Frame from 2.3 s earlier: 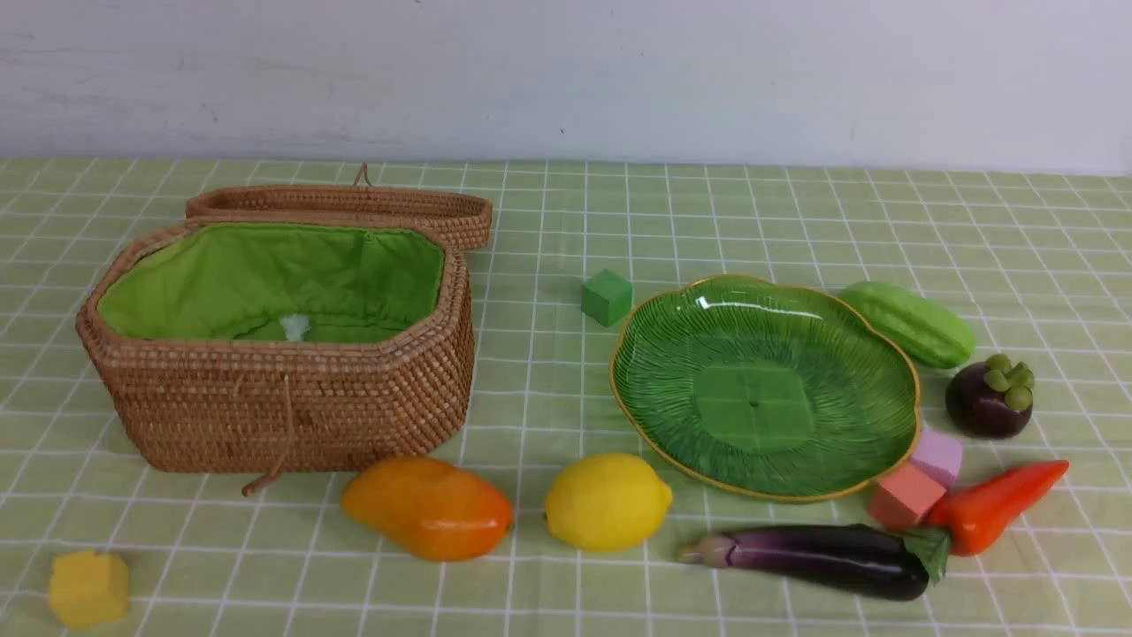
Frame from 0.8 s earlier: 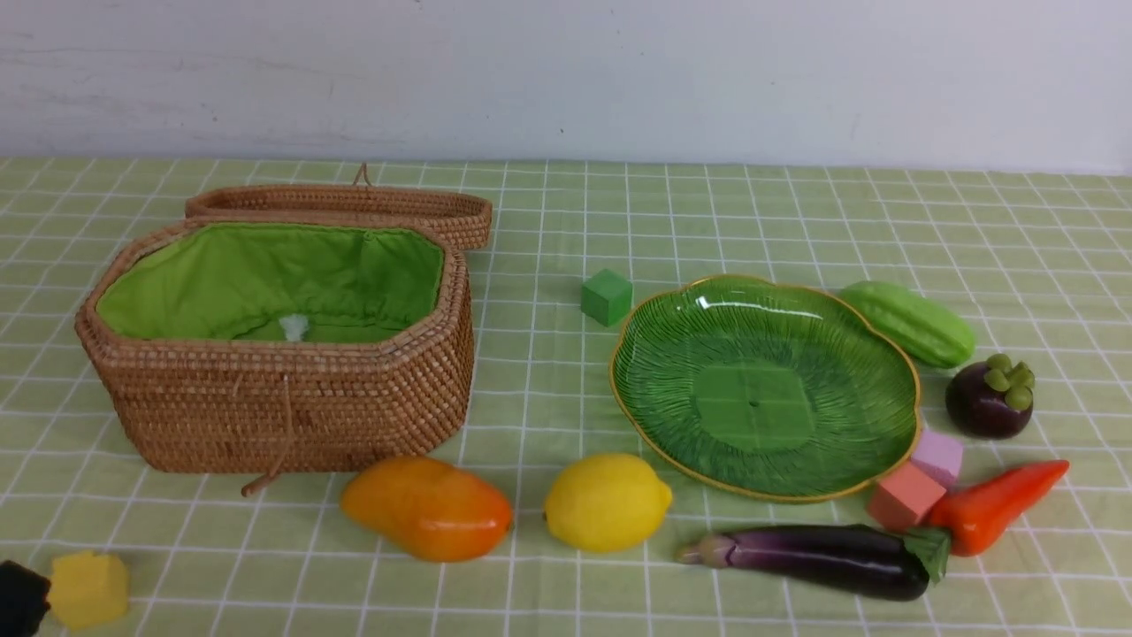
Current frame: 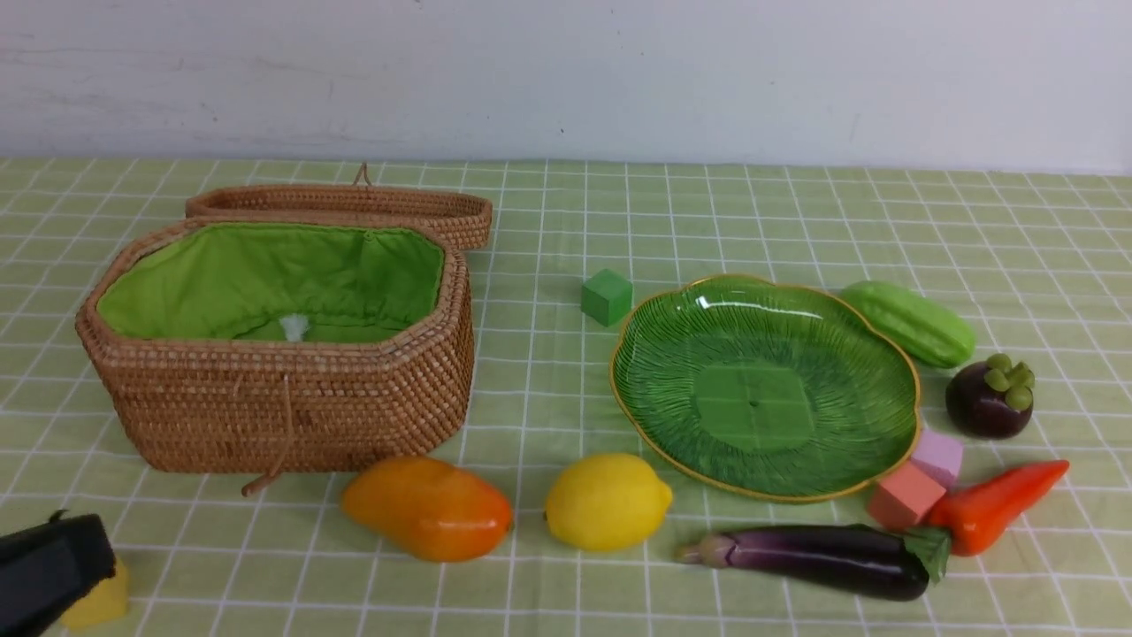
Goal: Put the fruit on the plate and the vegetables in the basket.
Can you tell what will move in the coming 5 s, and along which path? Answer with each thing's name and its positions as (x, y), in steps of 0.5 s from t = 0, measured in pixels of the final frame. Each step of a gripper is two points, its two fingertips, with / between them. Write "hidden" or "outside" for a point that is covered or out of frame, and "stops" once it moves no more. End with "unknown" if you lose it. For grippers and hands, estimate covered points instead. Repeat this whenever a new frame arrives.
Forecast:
orange mango: (428, 508) (428, 508) (428, 508) (428, 508) (428, 508) (428, 508) (428, 508) (421, 492) (389, 513) (396, 570) (497, 442)
robot's left gripper: (86, 541)/(86, 541) (199, 611)/(199, 611) (341, 535)/(341, 535) (368, 538)/(368, 538) (381, 588)/(381, 589) (429, 558)/(429, 595) (484, 462)/(472, 558) (478, 464)/(463, 545) (453, 499)/(437, 574) (466, 532)/(472, 612) (505, 401)/(543, 482)

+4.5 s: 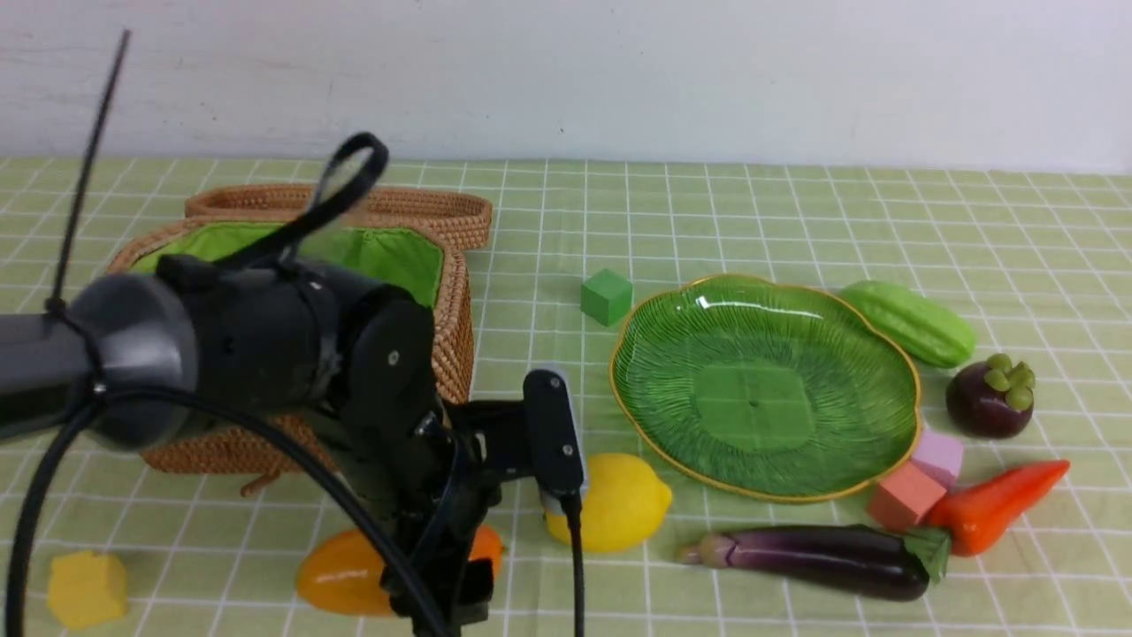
orange mango: (396, 570) (497, 442) (599, 389) (702, 387) (805, 384) (816, 407) (806, 399) (813, 403) stops
robot's left gripper: (466, 532)/(472, 612) (505, 401)/(543, 482) (741, 300)/(797, 352) (785, 325)/(836, 366) (785, 326)/(843, 372) (796, 265)/(824, 276) (620, 253)/(621, 253) (439, 461)/(440, 461) (585, 481)/(599, 500) (599, 439)/(631, 528) (595, 457)/(619, 533)

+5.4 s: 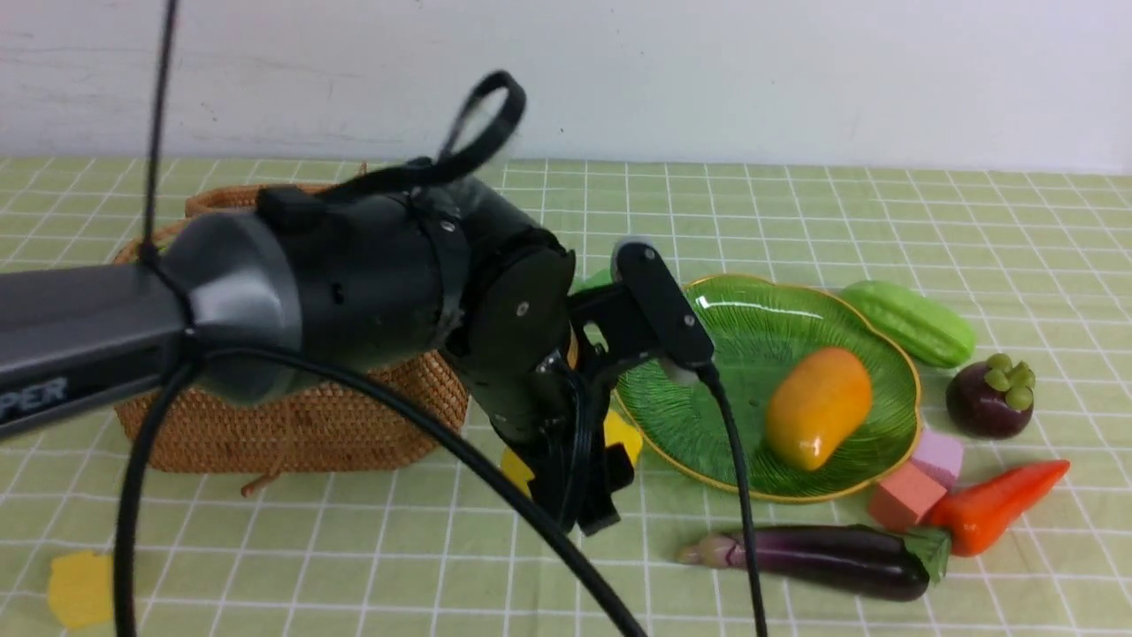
yellow lemon: (571, 453) (658, 368) (729, 341) (718, 379) stops
robot's left gripper: (558, 412)/(595, 492) (661, 299)/(725, 357) (707, 309)/(762, 360) (689, 293)/(755, 350) (703, 312)/(703, 312) (427, 344)/(427, 344) outside outside outside outside outside
robot's right gripper: outside outside outside outside outside (1089, 509)/(1090, 508) (874, 489)/(876, 487) (851, 525)/(862, 503) (839, 589)/(861, 507) (840, 611)/(860, 538) (838, 613)/(854, 554)

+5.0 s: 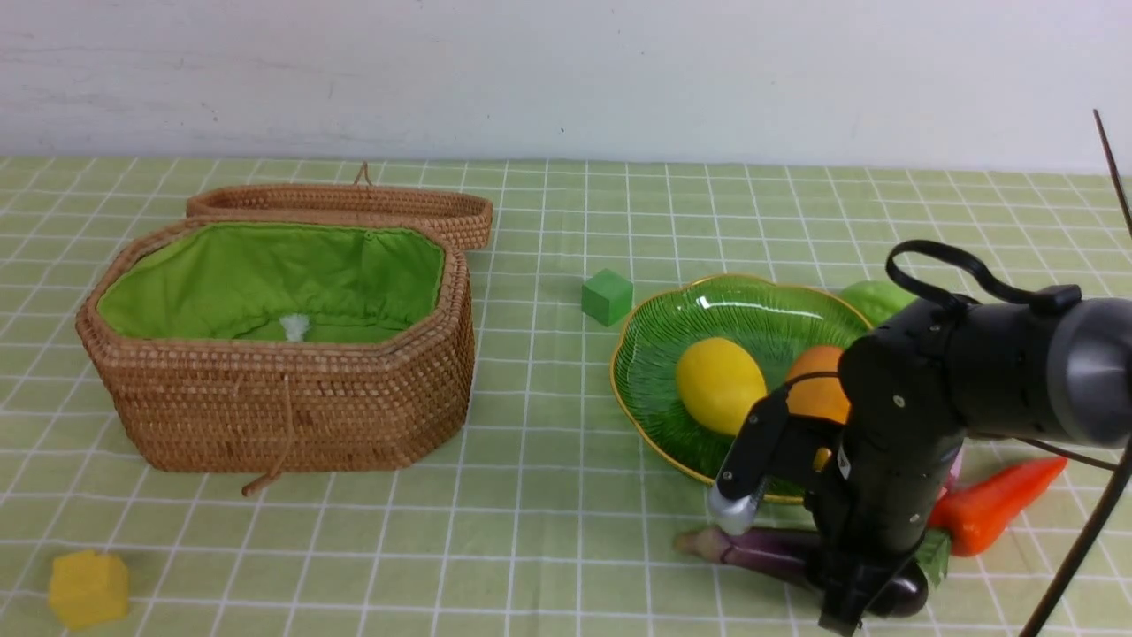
purple eggplant: (814, 564) (820, 575) (826, 574) (825, 549) (783, 466) (501, 247) (332, 220) (318, 336) (333, 349) stops
orange carrot with green leaves: (983, 511) (977, 514) (962, 528) (945, 544) stops
robot's right gripper: (838, 613)/(854, 554) (841, 618)/(856, 561) (853, 635)/(874, 580) (843, 608)/(870, 552) (811, 546)/(851, 501) (506, 281)/(560, 240) (277, 208)/(331, 171) (287, 225)/(360, 166) (602, 158)/(602, 158) (980, 474)/(985, 473) (1020, 522)/(1075, 535)

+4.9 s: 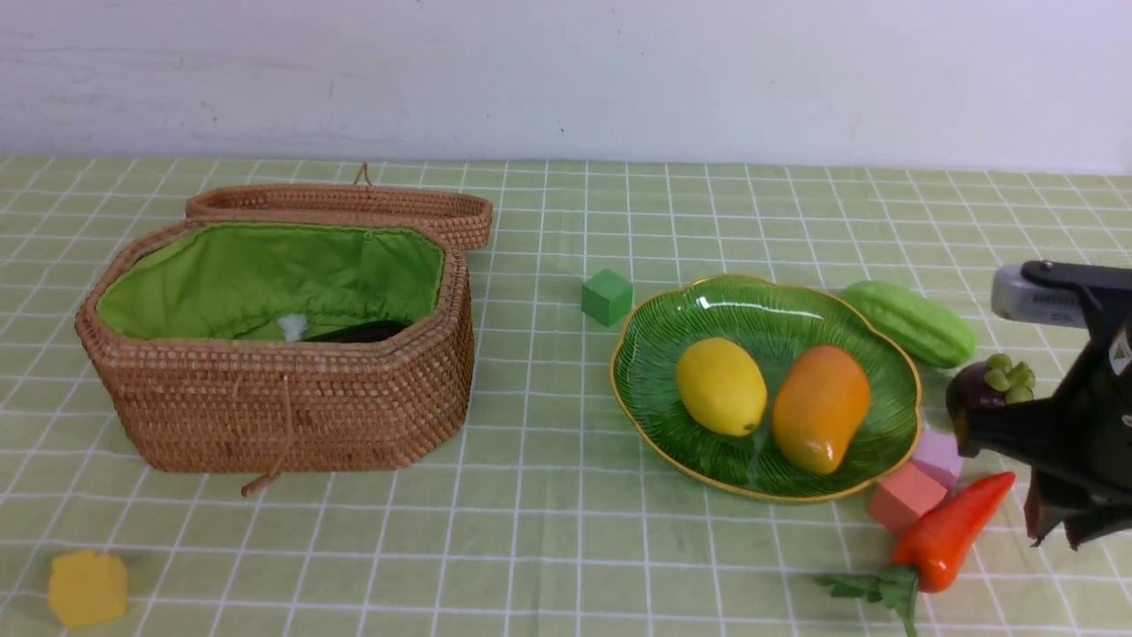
orange carrot with green leaves: (939, 543) (939, 543) (939, 543) (953, 564) (1020, 548) (865, 323) (440, 205) hidden hidden hidden hidden
robot's right gripper: (1028, 519)/(1067, 524) (911, 489)/(1004, 531) (889, 536)/(970, 574) (911, 556)/(967, 579) (953, 528)/(1014, 552) (797, 304)/(857, 307) (338, 197)/(386, 173) (257, 240)/(316, 197) (422, 101)/(470, 73) (982, 205)/(987, 204) (1020, 359)/(1113, 378)

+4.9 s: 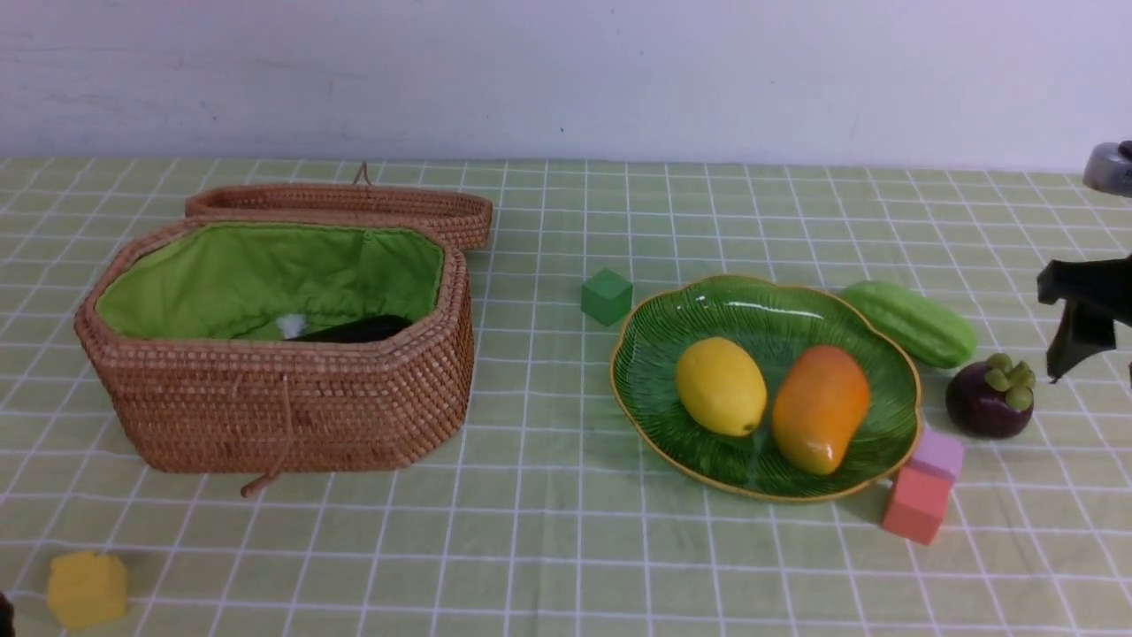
dark purple mangosteen: (990, 398) (990, 398) (999, 402) (937, 341) (791, 310) (740, 325) (709, 325) stops
green cucumber: (907, 324) (907, 324) (907, 324) (907, 324) (907, 324) (907, 324) (907, 324) (907, 324) (910, 321) (922, 313) (978, 230)
robot's right gripper: (1051, 363)/(1130, 378) (964, 373)/(1050, 393) (952, 401)/(1027, 419) (873, 297)/(947, 311) (759, 303)/(834, 302) (854, 237)/(915, 228) (952, 278)/(1009, 268) (919, 315)/(981, 293) (898, 354)/(955, 333) (905, 350)/(948, 333) (883, 236)/(937, 229)

